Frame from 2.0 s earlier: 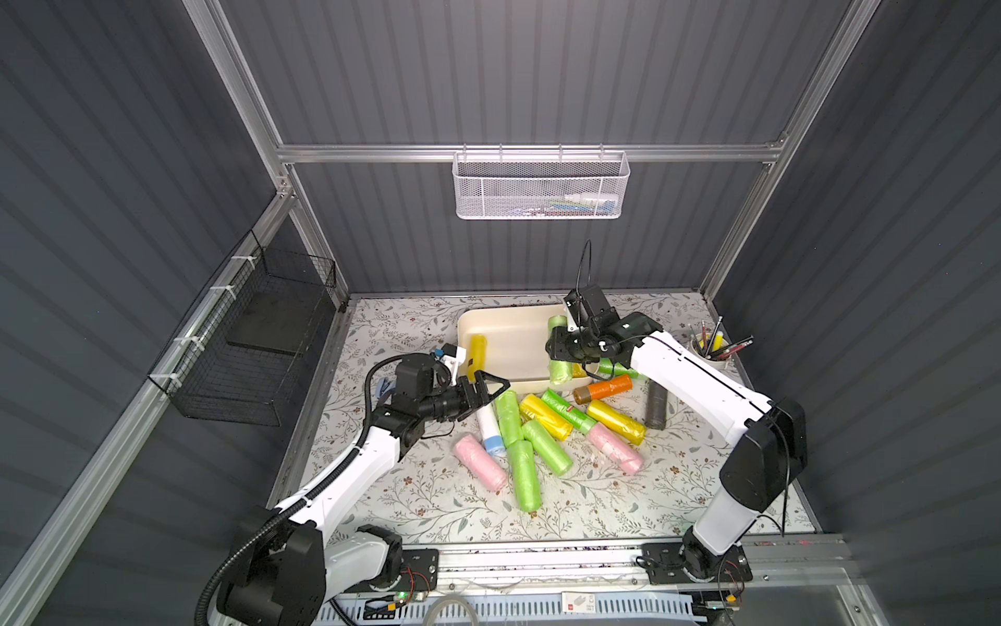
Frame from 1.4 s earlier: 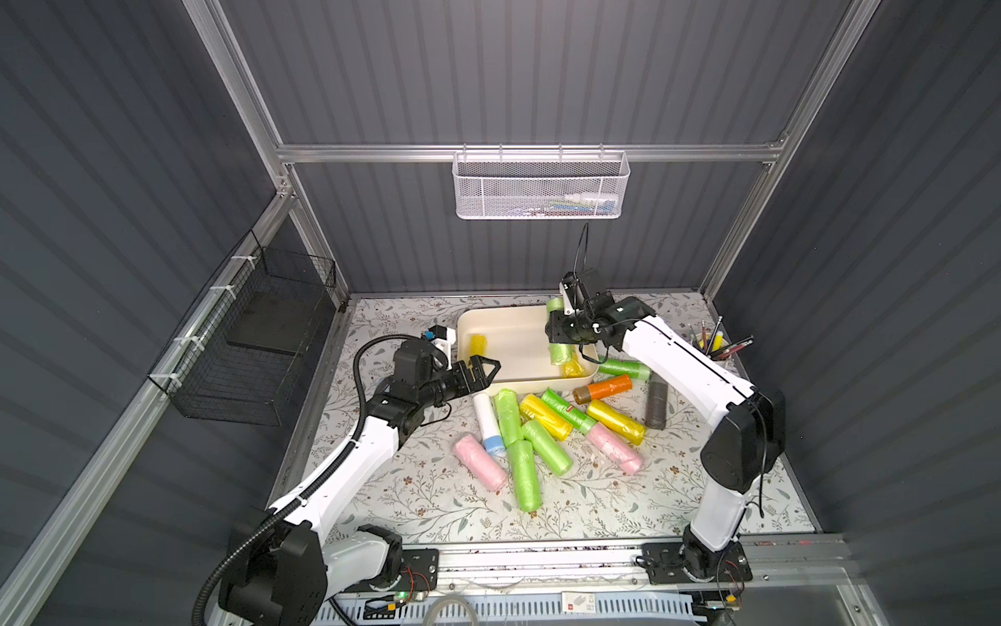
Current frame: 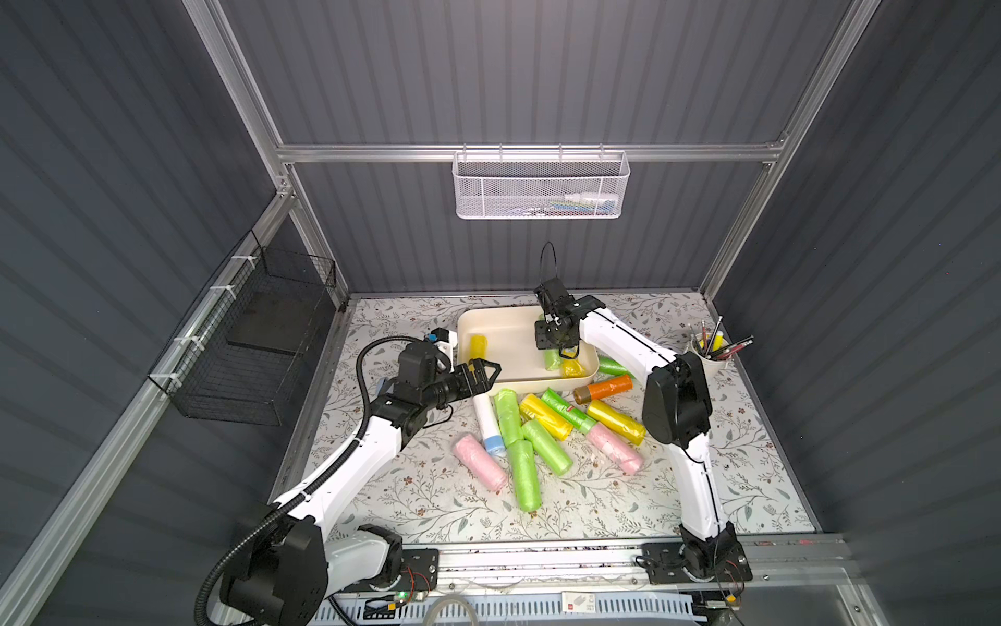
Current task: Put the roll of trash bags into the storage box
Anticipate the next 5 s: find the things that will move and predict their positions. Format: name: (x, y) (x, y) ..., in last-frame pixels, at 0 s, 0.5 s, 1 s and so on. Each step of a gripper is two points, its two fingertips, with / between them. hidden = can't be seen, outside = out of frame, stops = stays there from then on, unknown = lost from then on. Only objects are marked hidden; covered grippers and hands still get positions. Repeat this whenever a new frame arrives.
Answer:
robot's right gripper: (540, 340)/(555, 339) (541, 340)/(556, 339) (543, 341)/(557, 341) (546, 339)/(561, 338) (548, 345)/(564, 344) (545, 345)/(565, 344) (547, 337)/(572, 336) (547, 313)/(577, 314) (565, 308)/(602, 313) (579, 338)/(613, 342) (595, 362)/(629, 363)

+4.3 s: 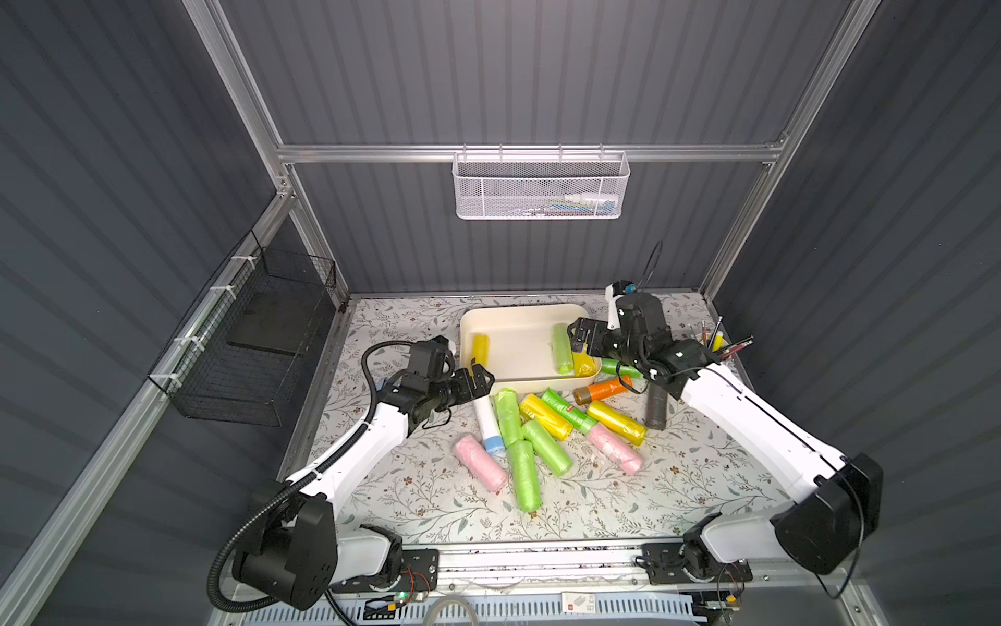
robot's left gripper: (461, 391)/(493, 379) (456, 382)/(490, 371) (446, 398)/(483, 388) (442, 413)/(480, 401) (436, 437)/(474, 423) (442, 459)/(479, 442) (448, 463)/(481, 445) (456, 466)/(487, 449) (458, 471)/(489, 456) (464, 473)/(493, 462) (469, 465)/(485, 460)
robot's right gripper: (571, 329)/(606, 333) (593, 355)/(627, 358) (590, 372)/(622, 373) (589, 373)/(621, 373) (586, 363)/(618, 363) (583, 364)/(614, 364) (574, 379)/(602, 372) (575, 379)/(604, 373) (579, 378)/(610, 372) stops

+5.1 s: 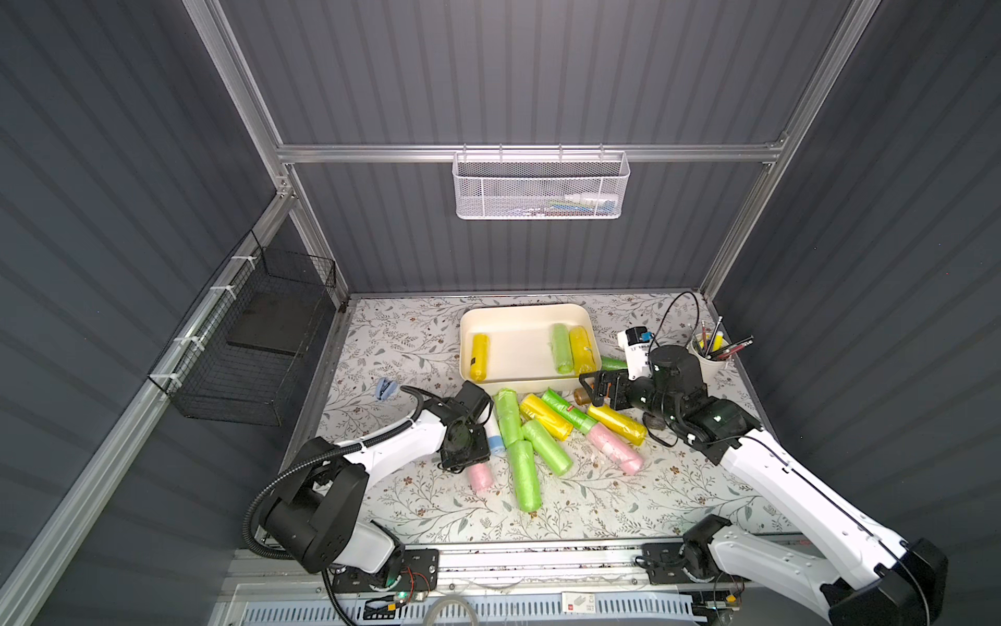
pink trash bag roll: (475, 460) (483, 419) (499, 385) (521, 344) (527, 346) (533, 347) (540, 349) stops
robot's left gripper: (469, 463)/(485, 458) (475, 419)/(492, 415) (491, 384)/(509, 383) (512, 342)/(530, 341) (525, 332)/(542, 332) (530, 339)/(546, 339) (533, 348)/(548, 349) (534, 351)/(551, 351) (532, 346)/(556, 346) (516, 323)/(553, 322) (464, 346)/(504, 343)
robot's right gripper: (583, 378)/(615, 373) (579, 382)/(609, 376) (575, 382)/(604, 378) (578, 382)/(606, 380) (588, 388)/(616, 387) (592, 390)/(620, 390) (592, 391)/(620, 390) (592, 390)/(621, 390) (593, 392)/(623, 393) (598, 392)/(631, 395) (565, 402)/(599, 398)

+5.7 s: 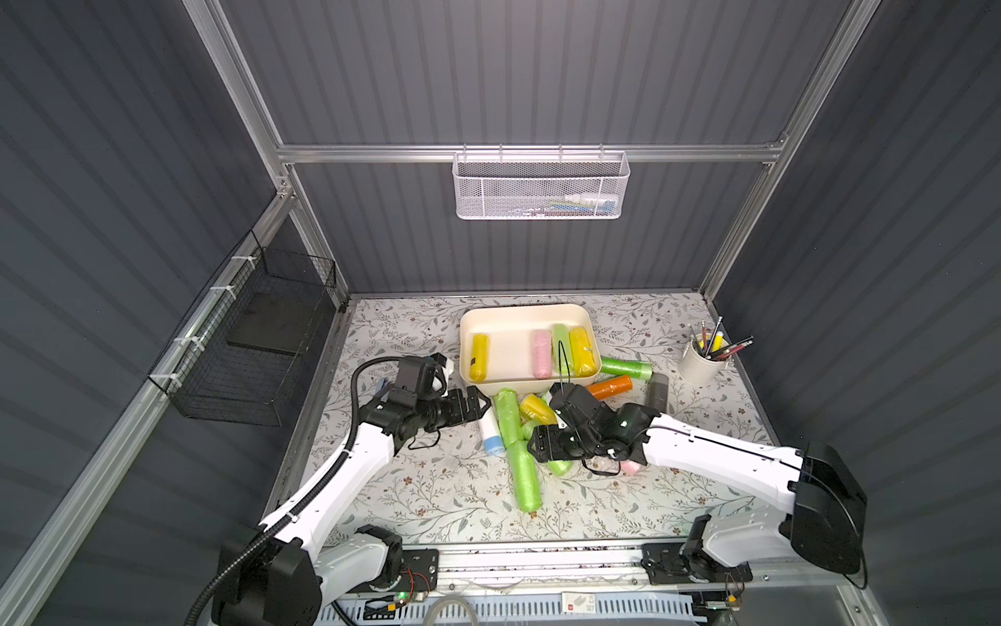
thick green trash bag roll: (526, 477) (526, 477) (526, 477) (525, 477) (520, 477) (518, 477) (518, 477) (520, 474) (523, 466) (527, 461) (527, 452)
robot's left gripper: (456, 412)/(489, 402) (452, 423)/(484, 413) (449, 438)/(481, 427) stops
robot's right gripper: (528, 447)/(555, 444) (521, 462)/(544, 460) (511, 472)/(534, 469) (511, 476)/(535, 474) (502, 481)/(527, 478) (505, 485)/(527, 482) (505, 485)/(525, 483) (508, 481)/(526, 479) (511, 471)/(527, 469) (514, 469)/(529, 468) (514, 461)/(528, 460)

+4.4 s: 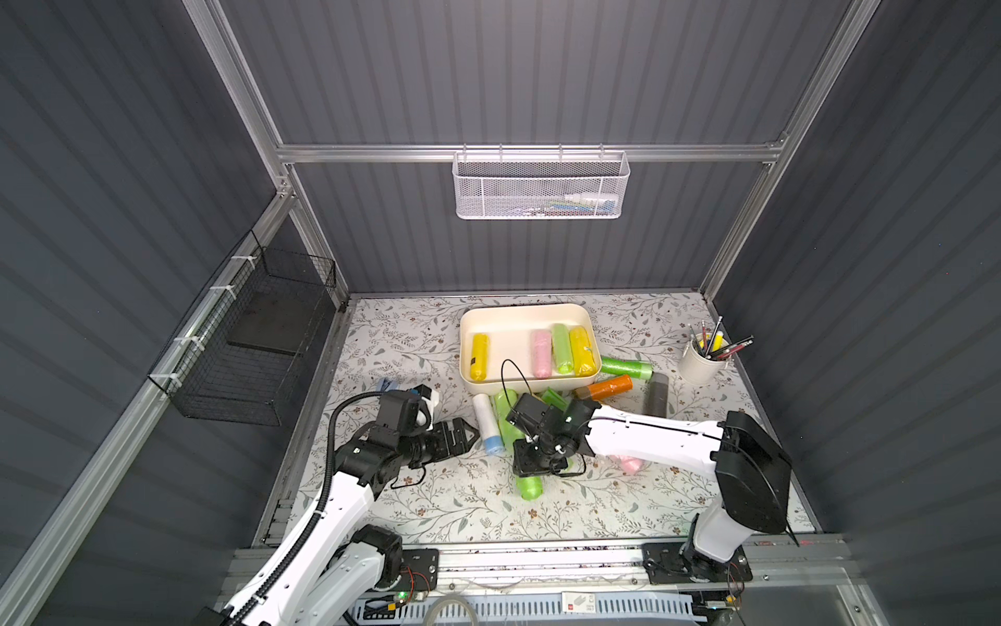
thick green trash bag roll: (527, 463) (527, 454) (526, 439) (526, 411) (535, 382) (544, 365) (547, 352) (542, 342) (535, 340) stops
robot's left gripper: (444, 446)/(477, 434) (447, 443)/(480, 431) (453, 415)/(485, 403) (462, 395)/(492, 384) (467, 384)/(497, 371) (481, 365)/(510, 354) (488, 357)/(516, 347) (482, 357)/(511, 347) (479, 364)/(509, 354) stops
robot's right gripper: (514, 470)/(528, 468) (514, 463)/(528, 461) (513, 442)/(526, 441) (515, 411)/(528, 411) (526, 387)/(538, 388) (535, 371)/(546, 372) (541, 353)/(552, 355) (531, 345)/(542, 348) (525, 343)/(536, 345) (519, 343)/(529, 346) (517, 345)/(528, 348)

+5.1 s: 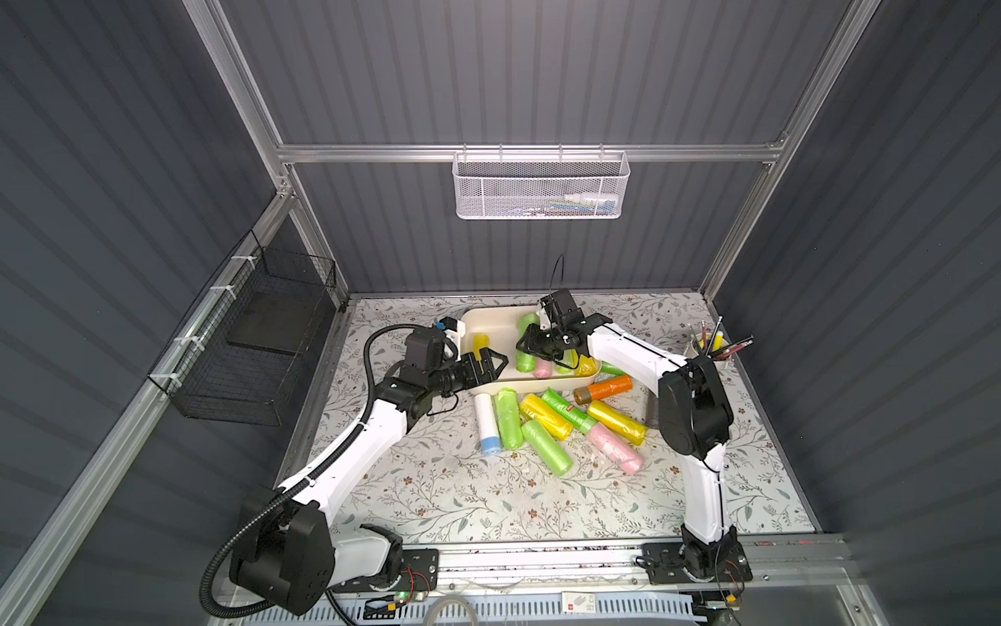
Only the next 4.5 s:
robot's left gripper: (478, 371)/(507, 360) (476, 373)/(506, 363) (476, 374)/(506, 364) (476, 374)/(505, 364) (476, 375)/(505, 364) (476, 376)/(505, 366) (474, 381)/(505, 370) (469, 382)/(500, 372) (449, 384)/(486, 375) (451, 395)/(488, 386)
robot's right gripper: (518, 345)/(528, 348) (517, 345)/(527, 348) (516, 343)/(526, 347) (515, 344)/(525, 347) (517, 340)/(527, 344) (518, 346)/(530, 350) (521, 336)/(536, 341) (532, 313)/(563, 321) (571, 316)/(605, 323) (586, 338)/(618, 345)

